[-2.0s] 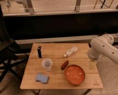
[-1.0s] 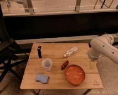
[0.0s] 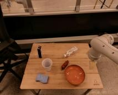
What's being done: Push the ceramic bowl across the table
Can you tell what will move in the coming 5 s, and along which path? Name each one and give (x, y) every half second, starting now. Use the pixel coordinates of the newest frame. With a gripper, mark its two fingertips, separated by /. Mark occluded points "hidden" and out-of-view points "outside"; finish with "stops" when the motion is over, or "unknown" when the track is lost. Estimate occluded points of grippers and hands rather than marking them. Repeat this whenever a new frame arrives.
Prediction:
robot's right gripper: (91, 69)/(88, 56) (88, 73)/(85, 60) (88, 75)/(84, 62) (88, 76)/(84, 63) (87, 78)/(82, 65) (86, 79)/(81, 66) (85, 79)/(81, 67) (85, 79)/(80, 67) (85, 79)/(79, 67) (84, 79)/(78, 67) (84, 79)/(78, 68)

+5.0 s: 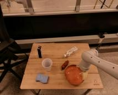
orange ceramic bowl: (75, 75) (75, 75) (75, 75) (75, 75) (75, 75) (75, 75) (75, 75) (74, 74) (74, 74) (73, 73) (72, 72)
robot's right gripper: (84, 79)/(78, 68) (83, 80)/(77, 68) (82, 80)/(75, 68) (81, 80)/(74, 69) (80, 80)/(72, 69) (78, 80)/(71, 69) (77, 80)/(70, 69) (76, 79)/(69, 69) (76, 79)/(68, 69) (75, 79)/(67, 69) (74, 79)/(66, 69)

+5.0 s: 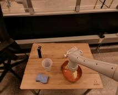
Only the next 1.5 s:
orange ceramic bowl: (72, 72) (71, 71) (70, 71) (70, 70)

